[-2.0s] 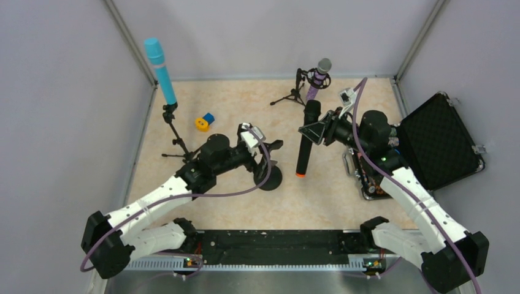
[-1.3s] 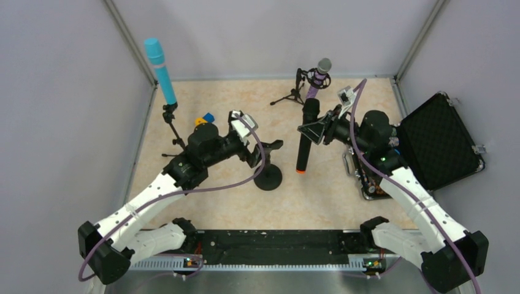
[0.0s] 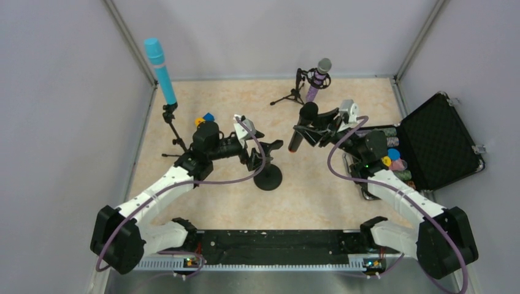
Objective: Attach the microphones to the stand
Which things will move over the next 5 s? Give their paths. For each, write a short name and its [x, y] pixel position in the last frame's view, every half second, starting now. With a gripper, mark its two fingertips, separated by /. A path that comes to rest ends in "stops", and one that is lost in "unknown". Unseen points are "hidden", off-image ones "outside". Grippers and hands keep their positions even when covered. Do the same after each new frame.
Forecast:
black microphone with orange end: [303, 126] [298, 127] [283, 132] stops
robot's left gripper: [264, 136]/[273, 157] [267, 146]/[269, 150] [265, 145]/[268, 153] [265, 144]/[269, 153] [261, 135]/[272, 156] [250, 140]/[263, 161] [246, 158]/[260, 174] [258, 151]/[269, 165] [266, 147]/[272, 156] stops
robot's right gripper: [295, 124]/[300, 116] [290, 125]/[294, 117] [275, 131]/[278, 123] [273, 131]/[277, 123] [271, 137]/[279, 119] [274, 141]/[285, 121] [278, 149]/[290, 130] [279, 152]/[291, 133] [280, 153]/[291, 134] [281, 156]/[293, 138] [284, 165]/[296, 147]

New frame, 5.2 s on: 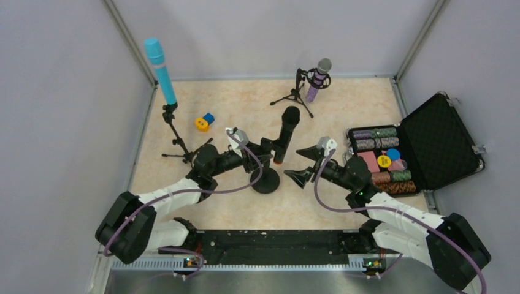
black microphone with orange end: [287, 133] [295, 129] [302, 124] [302, 118] [301, 115] [301, 108] [292, 94] [278, 80] [271, 70] [271, 71] [270, 74]
black round-base microphone stand: [266, 169] [277, 166] [287, 163] [284, 161] [284, 159] [278, 156] [268, 146] [257, 135] [253, 125] stops
robot's left gripper: [270, 149]/[273, 154] [282, 149]/[285, 155] [288, 141]/[290, 147] [286, 136]/[289, 143] [285, 131]/[289, 137] [280, 128]/[284, 134] [278, 122]/[283, 126] [256, 107]/[261, 110] [255, 90]/[260, 93] [257, 93]/[262, 95] [249, 97]/[262, 105]
robot's right gripper: [284, 170]/[296, 151] [281, 172]/[289, 152] [275, 178]/[281, 159] [277, 176]/[284, 160] [278, 174]/[287, 159] [278, 177]/[288, 159] [281, 179]/[292, 160] stops

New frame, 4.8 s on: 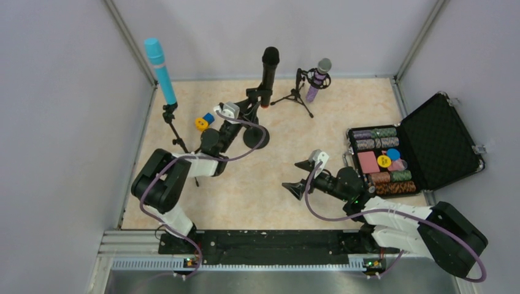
robot's left gripper: [254, 97]/[260, 100] [242, 95]/[263, 107] [239, 99]/[260, 112] [245, 112]/[263, 126] [249, 147]/[264, 158] [226, 159]/[246, 164] [211, 148]/[234, 155] [212, 145]/[235, 154] [210, 152]/[232, 158] [204, 154]/[227, 158] [199, 159]/[221, 155]
robot's right gripper: [282, 182]/[294, 164] [282, 182]/[293, 163] [281, 182]/[293, 163] [280, 181]/[291, 162] [278, 181]/[289, 163] [284, 177]/[297, 161] [306, 157]/[322, 149] [318, 150]/[337, 144] [320, 152]/[341, 145] [325, 151]/[347, 145] [326, 151]/[348, 145]

